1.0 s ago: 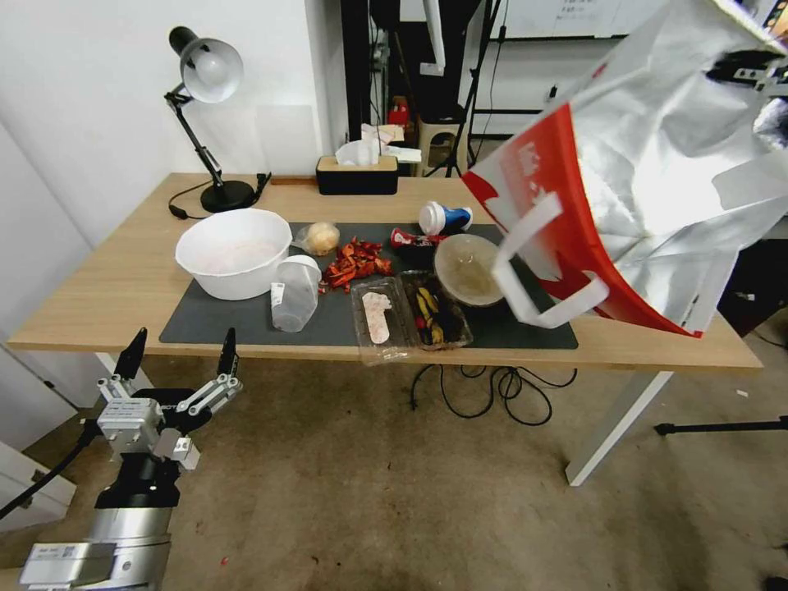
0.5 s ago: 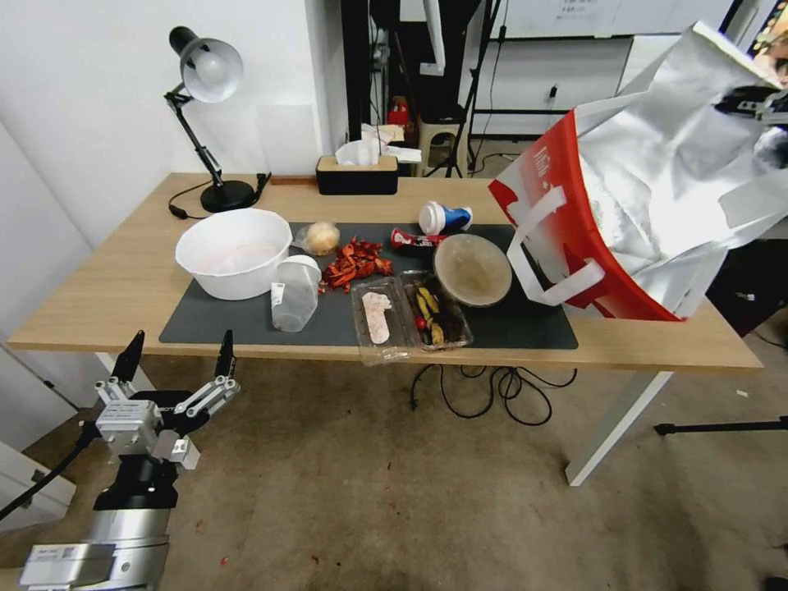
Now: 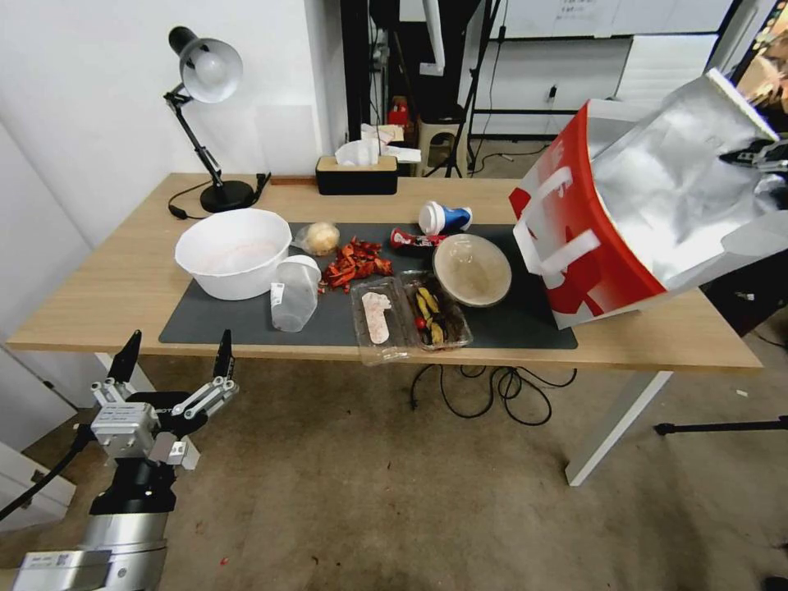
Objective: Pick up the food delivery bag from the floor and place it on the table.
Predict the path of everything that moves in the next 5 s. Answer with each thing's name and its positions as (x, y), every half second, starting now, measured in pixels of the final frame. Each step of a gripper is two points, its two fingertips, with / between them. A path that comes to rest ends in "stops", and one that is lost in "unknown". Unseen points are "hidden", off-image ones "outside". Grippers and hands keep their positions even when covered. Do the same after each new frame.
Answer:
red and white delivery bag: (645, 204) (624, 215) (613, 222) (604, 227) stops
robot's left gripper: (139, 332)/(226, 332) (134, 331)/(223, 330) (132, 333)/(220, 331) (143, 333)/(229, 333) (142, 334)/(228, 334) (141, 334)/(227, 334) (142, 334)/(229, 334) (142, 328)/(229, 329) (182, 324)/(262, 337) (252, 358)/(319, 382) (263, 380)/(328, 400)
robot's right gripper: (734, 156)/(733, 156) (702, 182)/(702, 182) (666, 197)/(666, 197) (666, 195)/(666, 195) (672, 189)/(653, 176) (687, 165)/(649, 139) (718, 139)/(670, 121) (760, 50)/(693, 52) (738, 182)/(664, 198) (685, 293)/(616, 308) (622, 375)/(558, 382)

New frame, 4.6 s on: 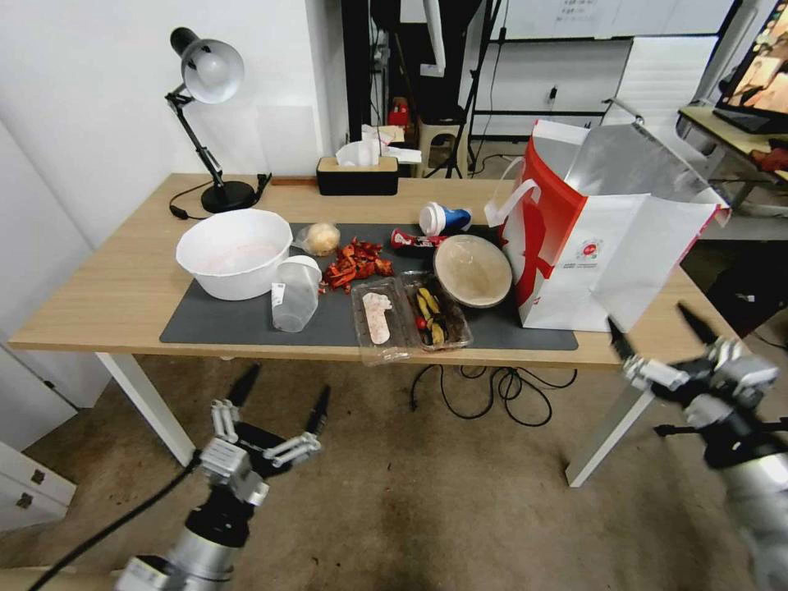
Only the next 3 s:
robot's left gripper: (265, 367)/(330, 391) (257, 382)/(322, 399) (237, 382)/(305, 391) (233, 375)/(302, 382) stops
robot's right gripper: (672, 314)/(604, 328) (611, 388)/(547, 394) (594, 407)/(532, 410) (596, 404)/(533, 407) (600, 392)/(535, 396) stops

